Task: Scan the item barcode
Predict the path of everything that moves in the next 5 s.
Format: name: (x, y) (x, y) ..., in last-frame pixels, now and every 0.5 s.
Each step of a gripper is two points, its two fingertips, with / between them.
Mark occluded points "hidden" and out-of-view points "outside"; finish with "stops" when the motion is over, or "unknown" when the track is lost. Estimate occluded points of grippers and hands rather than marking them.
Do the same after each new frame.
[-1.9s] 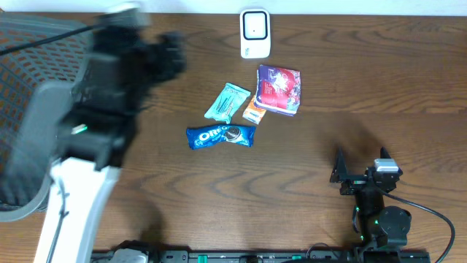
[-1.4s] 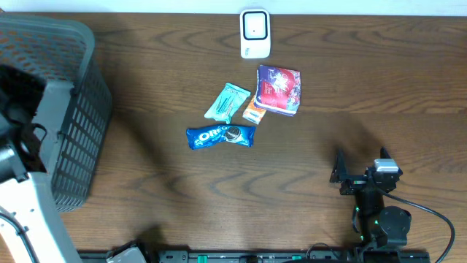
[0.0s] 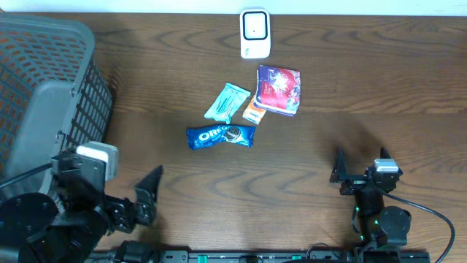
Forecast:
robot's left gripper: (110, 152)/(161, 165) (74, 208)/(130, 216) (94, 193)/(145, 199) (99, 167)/(148, 170) (111, 153)/(155, 154) (112, 156)/(156, 156) (118, 188)/(158, 188) (118, 191)/(158, 192) (118, 191)/(158, 192) (118, 191)/(158, 192) (121, 195)/(160, 196)

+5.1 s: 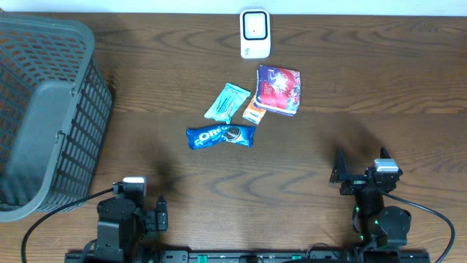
robot's left gripper: (122, 197)/(161, 197) (122, 197)/(161, 198) (122, 197)/(161, 198) (122, 197)/(161, 198) (122, 197)/(161, 198) (122, 197)/(161, 198) (122, 197)/(161, 198) (122, 197)/(161, 198) (122, 197)/(161, 198) (122, 197)/(161, 197) (123, 167)/(163, 168)

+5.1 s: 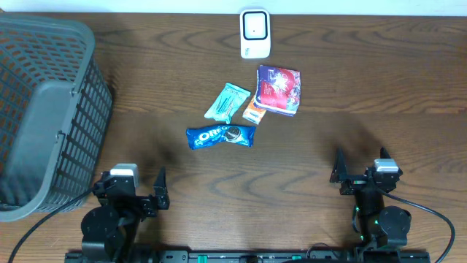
purple and red package: (278, 90) (278, 90) (278, 90) (278, 90) (278, 90) (278, 90) (278, 90) (278, 90) (278, 90) (285, 89) (328, 80)
robot's left gripper: (121, 166)/(162, 167) (120, 148)/(161, 150) (128, 148)/(167, 152) (140, 167)/(176, 171) (145, 186)/(179, 189) stops
robot's right gripper: (340, 149)/(380, 149) (340, 149)/(380, 149) (340, 149)/(380, 149) (340, 149)/(380, 149) (340, 149)/(380, 149) (323, 153)/(347, 145) (330, 126)/(358, 119) (312, 75)/(342, 81) (293, 86)/(306, 95) (298, 93)/(298, 93) (353, 88)/(353, 88)

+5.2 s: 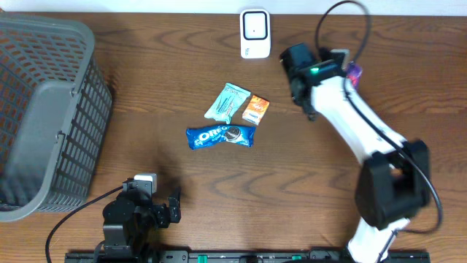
purple and red package: (343, 77) (303, 96) (290, 102) (290, 101) (288, 99) (273, 92) (266, 95) (263, 96) (272, 97) (330, 97) (351, 110)
robot's right gripper: (342, 94)/(342, 94) (266, 95)/(295, 92) (294, 77)/(324, 78) (259, 96)/(285, 87) (282, 104)/(282, 104) (299, 74)/(299, 74) (302, 93)/(311, 98) (240, 92)/(268, 81) (262, 98)/(262, 98) (338, 82)/(339, 83) (376, 109)/(393, 122)

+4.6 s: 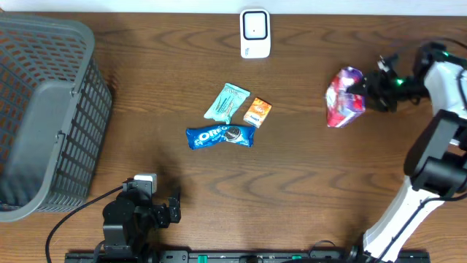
purple and red package: (345, 97) (351, 111) (341, 108) (315, 98) (315, 98) (315, 98) (315, 98) (315, 98) (315, 98) (335, 101) (350, 102)
small orange packet: (258, 113) (258, 113) (258, 113) (257, 113) (255, 114) (253, 115) (253, 108) (255, 92) (273, 89) (304, 97) (316, 103)
robot's right gripper: (349, 91)/(358, 101) (376, 103)/(398, 118) (346, 104)/(361, 114) (331, 74)/(349, 84) (275, 84)/(289, 86) (254, 109)/(266, 112) (263, 97)/(263, 97) (252, 96)/(252, 96) (284, 81)/(284, 81) (317, 96)/(317, 96) (315, 101)/(315, 101)

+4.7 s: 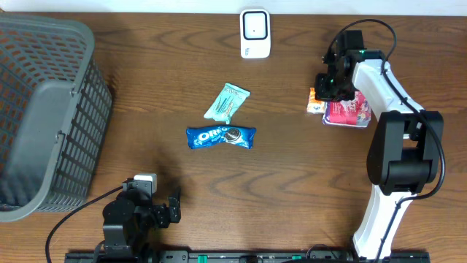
robot's right gripper: (322, 97)/(322, 97) (308, 103)/(327, 103) (280, 74)/(307, 74) (223, 92)/(245, 97) (228, 106)/(228, 106) (224, 84)/(224, 84) (220, 79)/(220, 79) (212, 79)/(214, 84) (240, 93)/(246, 97) (231, 118)/(234, 119) (257, 100)/(262, 103)

